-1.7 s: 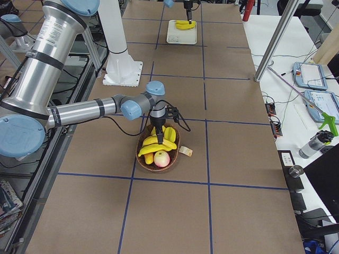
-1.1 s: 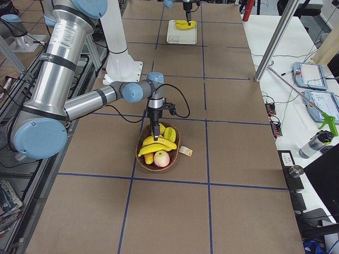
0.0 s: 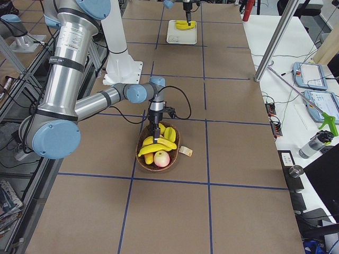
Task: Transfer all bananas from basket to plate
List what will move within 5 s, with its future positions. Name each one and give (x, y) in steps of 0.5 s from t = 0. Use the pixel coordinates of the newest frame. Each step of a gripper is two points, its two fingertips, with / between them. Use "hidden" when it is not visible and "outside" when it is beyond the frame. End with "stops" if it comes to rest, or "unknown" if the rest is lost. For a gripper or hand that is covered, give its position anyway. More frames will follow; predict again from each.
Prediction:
curved yellow banana: (159, 141) (159, 141) (159, 141) (162, 136) (166, 128) (170, 121) (174, 106) (178, 91) (182, 76) (182, 70) (181, 66)
robot's left gripper: (188, 23)/(190, 26) (188, 23)/(190, 26) (188, 23)/(190, 26) (188, 23)/(189, 26) (188, 23)/(190, 26) (189, 26)/(190, 28) (190, 32)/(191, 34) (187, 41)/(187, 42) (183, 49)/(185, 49) (184, 57)/(186, 57) (184, 63)/(186, 63)
robot's right gripper: (152, 138)/(155, 143) (151, 139)/(154, 144) (150, 140)/(153, 144) (153, 137)/(154, 140) (158, 127)/(159, 130) (167, 108)/(168, 113) (181, 93)/(181, 98) (182, 81)/(181, 87) (177, 69)/(176, 75) (174, 63)/(173, 68) (173, 59)/(173, 65)

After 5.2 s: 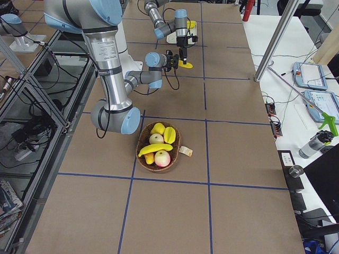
curved yellow banana: (181, 64) (181, 64) (181, 64) (181, 64) (181, 64) (183, 62) (186, 56) (189, 42) (188, 35) (185, 29) (185, 28)
robot's left gripper: (183, 64)/(185, 65) (181, 67)/(183, 67) (182, 67)/(183, 68) (183, 68)/(183, 68) (183, 67)/(184, 68) (184, 66)/(185, 66) (189, 58)/(190, 59) (193, 45)/(195, 46) (190, 36)/(192, 38) (186, 32)/(188, 34) (189, 30)/(192, 32)
robot's right gripper: (173, 59)/(173, 64) (173, 59)/(173, 64) (174, 59)/(173, 65) (174, 59)/(173, 65) (175, 57)/(174, 68) (176, 57)/(174, 70) (176, 54)/(173, 67) (179, 67)/(175, 79) (181, 84)/(178, 95) (179, 99)/(179, 111) (178, 103)/(178, 116)

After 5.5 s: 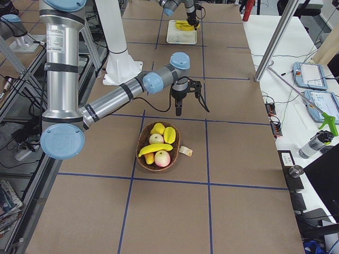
robot's left gripper: (193, 29)/(196, 30) (192, 28)/(195, 29) (190, 26)/(195, 28) (189, 24)/(196, 26) (187, 20)/(192, 23) (182, 25)/(185, 29) (182, 27)/(184, 31) stops
robot's right gripper: (178, 102)/(178, 115) (178, 101)/(178, 115) (178, 102)/(178, 115) (179, 102)/(178, 115) (176, 108)/(177, 122) (166, 123)/(169, 137) (160, 131)/(162, 145) (157, 132)/(160, 147) (155, 132)/(156, 147) (155, 134)/(155, 148) (150, 138)/(152, 151)

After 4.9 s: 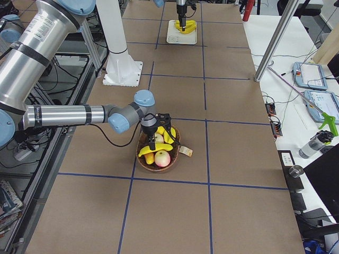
long yellow banana: (155, 149) (155, 149) (155, 149) (155, 149) (157, 147) (159, 145) (167, 137) (183, 121) (189, 102) (190, 80) (184, 71)
robot's left gripper: (181, 27)/(183, 31) (181, 27)/(183, 32) (181, 28)/(183, 32) (181, 28)/(183, 32) (181, 28)/(183, 32) (181, 28)/(183, 32) (181, 28)/(183, 32) (180, 32)/(182, 36) (178, 41)/(180, 45) (180, 49)/(182, 50) (184, 54)/(187, 54)
robot's right gripper: (151, 137)/(153, 150) (148, 141)/(151, 153) (149, 143)/(152, 156) (147, 143)/(150, 154) (147, 145)/(149, 154) (150, 146)/(151, 151) (156, 139)/(158, 144) (174, 122)/(175, 127) (185, 99)/(185, 104) (181, 78)/(181, 83) (174, 68)/(174, 73)

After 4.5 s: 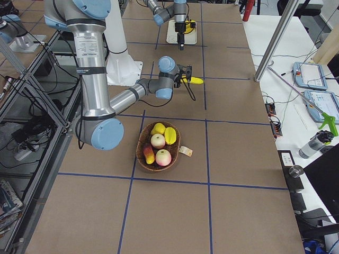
long yellow banana: (190, 80) (184, 71) (181, 65) (181, 63) (181, 63) (181, 63) (181, 63) (181, 63) (181, 63) (183, 60) (187, 55)
robot's left gripper: (180, 49)/(182, 50) (184, 54)/(187, 54) (183, 58)/(187, 58) (181, 63)/(185, 63) (182, 65)/(184, 65) (182, 66)/(185, 66) (183, 67)/(184, 67) (183, 66)/(185, 66) (184, 66)/(185, 66) (185, 65)/(187, 65) (191, 60)/(193, 60)
robot's right gripper: (181, 78)/(181, 83) (174, 68)/(174, 73) (171, 62)/(171, 67) (172, 61)/(171, 66) (171, 60)/(171, 65) (171, 60)/(171, 65) (171, 60)/(171, 65) (172, 60)/(172, 67) (172, 57)/(171, 70) (172, 54)/(171, 67) (178, 63)/(175, 75)

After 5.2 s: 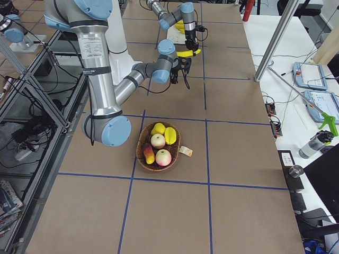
long yellow banana: (188, 53) (184, 44) (184, 37) (186, 34) (187, 33) (189, 32) stops
robot's left gripper: (192, 55)/(194, 56) (189, 44)/(192, 45) (187, 37)/(190, 38) (192, 33)/(195, 34) (195, 31)/(198, 32) (193, 28)/(198, 30) (192, 23)/(200, 25) (193, 17)/(198, 19) (193, 8)/(194, 12) outside/(189, 2) outside
robot's right gripper: (180, 70)/(177, 82) (181, 95)/(179, 108) (181, 122)/(182, 137) (180, 132)/(183, 147) (180, 131)/(183, 146) (180, 131)/(183, 146) (180, 131)/(183, 147) (180, 136)/(182, 152) (178, 147)/(182, 164) (173, 155)/(177, 174) (163, 169)/(167, 189)

